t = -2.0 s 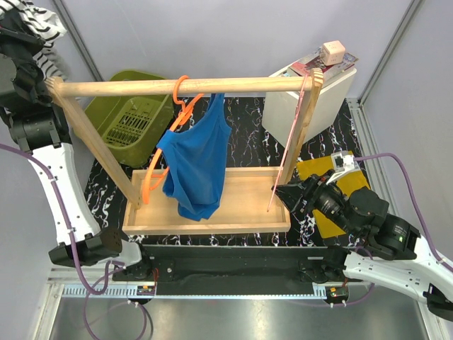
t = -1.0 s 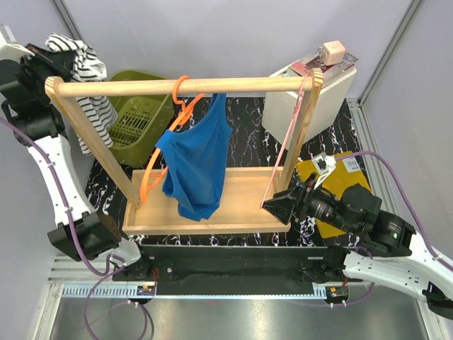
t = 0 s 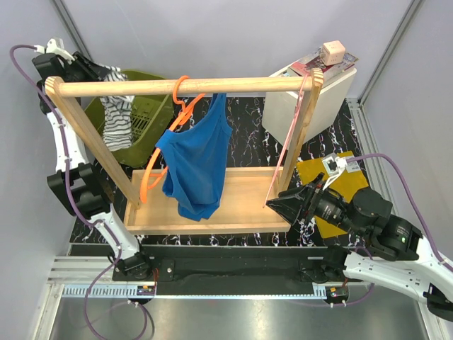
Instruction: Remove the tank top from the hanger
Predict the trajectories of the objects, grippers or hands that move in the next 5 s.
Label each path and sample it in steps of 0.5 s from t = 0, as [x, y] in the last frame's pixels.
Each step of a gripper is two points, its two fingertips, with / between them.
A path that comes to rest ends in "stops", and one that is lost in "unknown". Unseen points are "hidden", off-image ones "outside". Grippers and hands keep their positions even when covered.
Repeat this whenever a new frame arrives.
black-and-white striped top: [117, 108] [133, 121] stops
blue tank top: [197, 162] [201, 162] [210, 168] [211, 169] [210, 168] [212, 162] [215, 142] [216, 134] [209, 153] stops
orange plastic hanger: [176, 136] [180, 136] [192, 146] [195, 147] [193, 146] [195, 138] [202, 108] [206, 101] [190, 127] [190, 132] [191, 135]
pink wire hanger: [287, 137] [291, 137] [299, 137] [301, 137] [298, 136] [295, 134] [296, 135] [292, 135] [294, 137] stops
wooden clothes rack: [195, 157] [201, 158] [208, 163] [209, 164] [209, 164] [209, 164] [208, 162] [203, 159] stops
robot's left gripper: [101, 75]/[107, 69] [91, 95]/[106, 82] [59, 68]/[81, 51] [55, 37]/[76, 24] [137, 112]/[153, 132] [166, 154]/[176, 170] [143, 145]/[159, 148] [141, 138]/[159, 139] [148, 163]/[168, 171] [153, 158]/[169, 168] [157, 151]/[167, 157]

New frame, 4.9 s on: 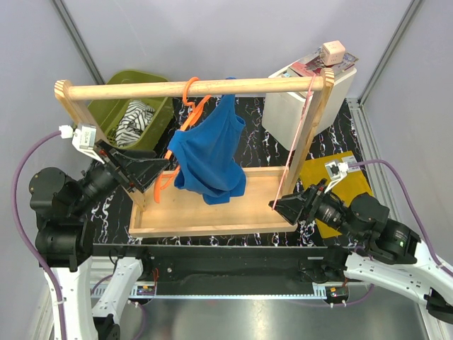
blue tank top: [210, 152] [210, 153] [213, 153] [220, 160] [226, 171] [227, 195] [225, 205] [227, 208] stops
orange plastic hanger: [191, 135] [192, 135] [195, 136] [204, 142] [213, 151] [211, 177] [210, 188] [214, 192] stops
robot's left gripper: [156, 151]/[168, 158] [166, 154]/[174, 160] [184, 160]/[184, 161] [190, 160]/[190, 161] [184, 181]/[184, 182] [184, 201]/[184, 203] [199, 206]/[200, 206] [205, 208]/[205, 209] [208, 214]/[208, 214] stops
robot's right gripper: [270, 202]/[281, 197] [271, 202]/[282, 196] [280, 204]/[291, 197] [293, 205]/[302, 199] [284, 212]/[294, 210] [261, 215]/[269, 214] [241, 207]/[247, 203] [240, 193]/[244, 190] [232, 180]/[238, 182] [223, 176]/[228, 180] [224, 172]/[225, 174]

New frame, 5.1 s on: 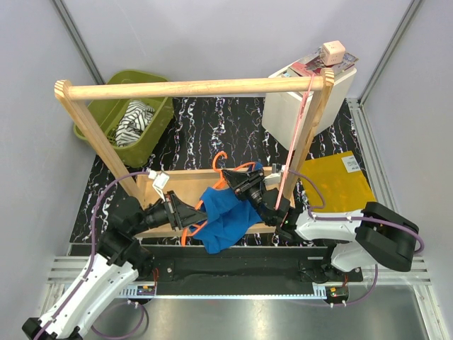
orange plastic hanger: [216, 194] [213, 193] [211, 195] [211, 196] [212, 196] [211, 195] [211, 187] [217, 178] [222, 171] [223, 169] [224, 164]
robot's left gripper: [207, 214]/[207, 215] [192, 208]/[199, 215] [196, 192]/[203, 195] [200, 195]/[205, 196] [199, 194]/[201, 194] [203, 196]/[203, 196] [187, 202]/[187, 202] [184, 204]/[184, 204] [185, 208]/[185, 208] [186, 209]/[186, 209] [192, 211]/[192, 211]
robot's right gripper: [223, 171]/[225, 173] [218, 168]/[220, 171] [214, 172]/[216, 174] [214, 172]/[215, 174] [214, 172]/[215, 174] [213, 172]/[215, 174] [215, 160]/[215, 162] [228, 151]/[228, 153] [233, 146]/[232, 149] [235, 146]/[234, 149] [239, 144]/[238, 147]

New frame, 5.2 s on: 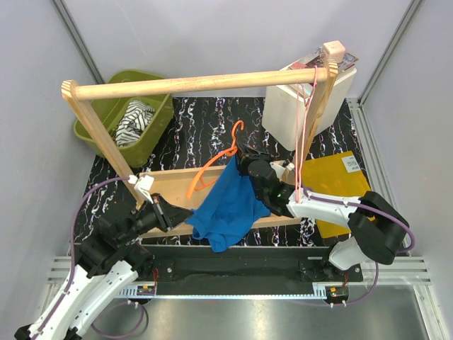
blue tank top: [229, 205] [231, 205] [239, 207] [240, 208] [241, 208] [241, 208] [237, 207] [236, 209] stops
orange plastic hanger: [224, 162] [224, 171] [235, 187] [236, 193] [233, 191] [231, 194] [219, 195] [217, 199] [218, 205] [217, 208] [212, 177]
pink wire hanger: [303, 132] [298, 132] [308, 133] [313, 135] [313, 134] [318, 133] [317, 132] [318, 130] stops
wooden clothes rack: [208, 154] [209, 154] [221, 156] stops
robot's left gripper: [192, 212]/[193, 212] [198, 200]/[198, 200] [187, 192]/[199, 195] [207, 202]/[217, 207] [222, 209]/[227, 211] [221, 207]/[222, 207] [210, 203]/[211, 204] [211, 213]/[211, 214] [212, 221]/[212, 221] [210, 223]/[211, 224] [199, 216]/[199, 216]
robot's right gripper: [239, 143]/[238, 146] [237, 148]/[236, 150] [245, 160]/[245, 161] [243, 165]/[243, 166] [241, 165]/[241, 166] [242, 167]/[242, 168] [244, 169]/[246, 180] [238, 184]/[248, 184] [240, 182]/[245, 180] [260, 178]/[260, 178] [267, 181]/[269, 182]

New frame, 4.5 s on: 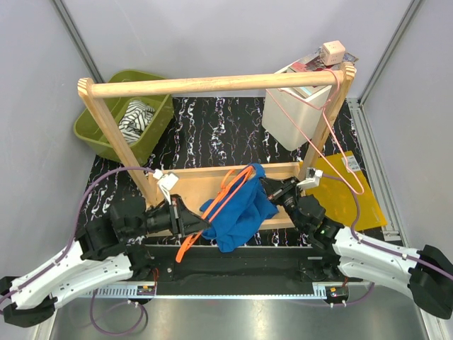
orange plastic hanger: [217, 208] [212, 174] [215, 146] [232, 128] [251, 127] [258, 129] [247, 129] [248, 129] [252, 131] [248, 129] [245, 128]
robot's left gripper: [210, 224]/[210, 224] [197, 214]/[198, 214] [217, 169]/[217, 170] [229, 150]/[230, 150] [253, 143]/[254, 143] [252, 149]/[262, 149] [185, 174]/[194, 186] [190, 204]/[209, 211] [207, 217]/[230, 222] [224, 214]/[242, 215] [224, 202]/[224, 202]
robot's right gripper: [261, 178]/[261, 178] [267, 180]/[270, 183] [266, 177]/[272, 182] [267, 177]/[272, 181] [267, 177]/[273, 182] [270, 178]/[276, 183] [272, 180]/[278, 184] stops

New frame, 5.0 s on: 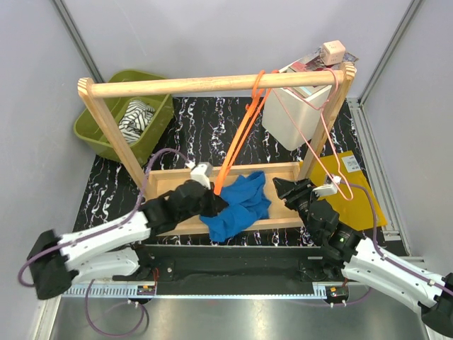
blue tank top: [236, 207] [222, 208] [208, 209] [203, 209] [200, 205] [196, 200] [157, 190] [122, 176] [124, 166] [151, 163] [184, 162]
orange plastic hanger: [245, 127] [249, 130] [253, 132] [251, 131] [251, 132] [252, 132] [254, 133] [252, 133] [252, 133] [256, 134] [256, 134]
robot's left gripper: [225, 203]/[226, 203] [199, 194]/[199, 194] [204, 192]/[217, 194] [181, 200]/[204, 199] [199, 211]/[208, 210] [194, 196]/[194, 196] [150, 190]/[151, 190] [103, 167]/[104, 167] [109, 156]/[110, 156] [152, 154]/[152, 154] [180, 147]/[181, 147]

